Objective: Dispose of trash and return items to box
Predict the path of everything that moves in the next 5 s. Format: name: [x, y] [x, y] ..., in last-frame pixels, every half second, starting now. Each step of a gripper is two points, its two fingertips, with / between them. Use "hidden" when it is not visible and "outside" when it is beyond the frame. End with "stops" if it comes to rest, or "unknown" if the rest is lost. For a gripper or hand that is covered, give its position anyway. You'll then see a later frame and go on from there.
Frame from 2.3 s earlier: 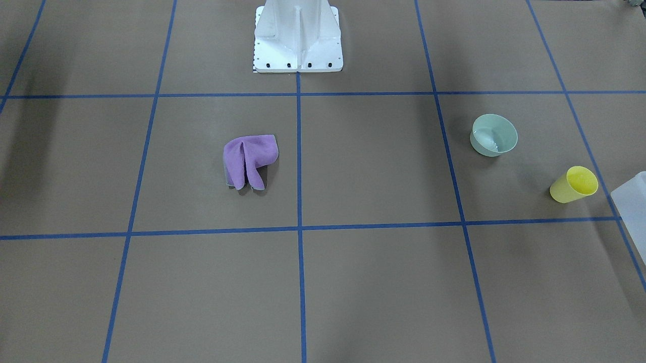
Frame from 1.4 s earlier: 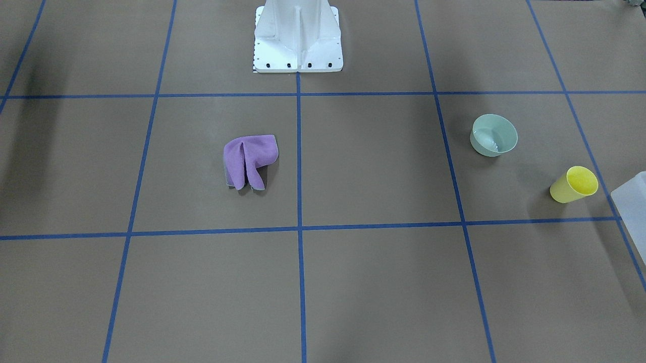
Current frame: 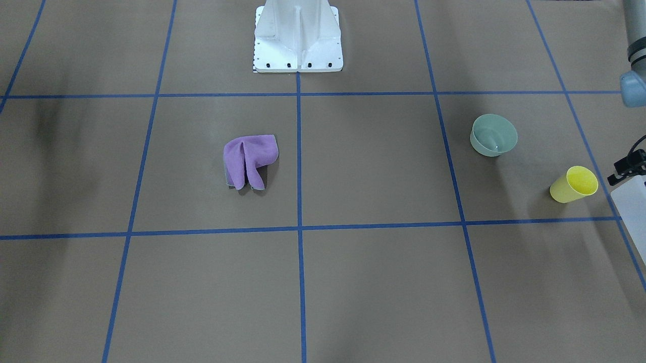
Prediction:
yellow cup: [573, 185] [573, 185] [580, 185] [588, 185] hidden hidden hidden hidden hidden hidden hidden
right gripper: [609, 183]/[642, 187] [584, 185]/[614, 188] [590, 185]/[610, 188] [601, 185]/[610, 188] outside outside outside outside outside outside outside

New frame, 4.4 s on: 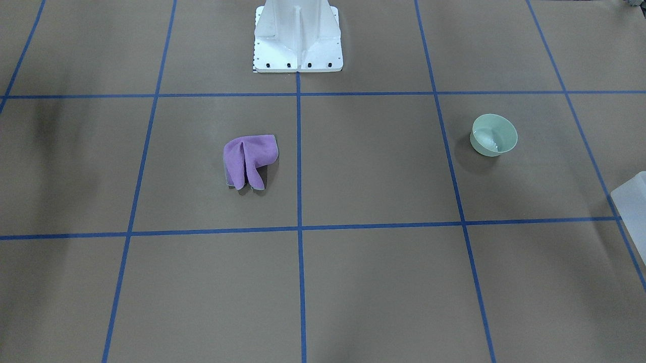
mint green bowl: [494, 135] [494, 135] [494, 135] [494, 135] [494, 135] [492, 137] [500, 141] [535, 146] hidden hidden hidden
right gripper: outside outside [615, 158]/[630, 167] [552, 136]/[577, 148] [515, 130]/[542, 142] [506, 137]/[521, 144] [518, 144]/[521, 146] [552, 147]/[555, 150] outside outside outside

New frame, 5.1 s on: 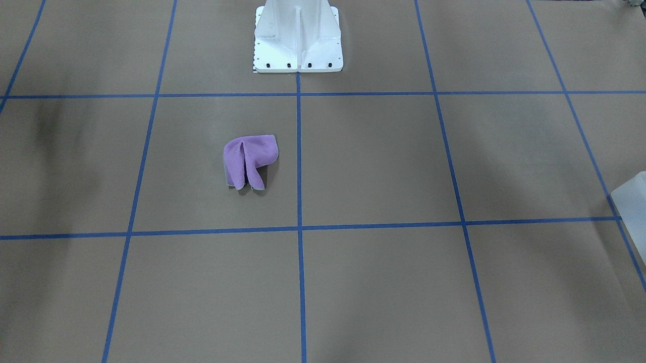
purple cloth: [248, 159] [248, 159] [248, 159] [248, 159] [248, 159] [248, 159] [248, 159] [248, 159] [248, 160] [246, 161] [230, 170]
left gripper: outside outside outside outside [0, 164]/[27, 166] [53, 158]/[83, 161] [124, 150]/[158, 153] [195, 141]/[233, 145] [227, 141]/[257, 144] [234, 145]/[247, 146] [222, 154]/[225, 154]

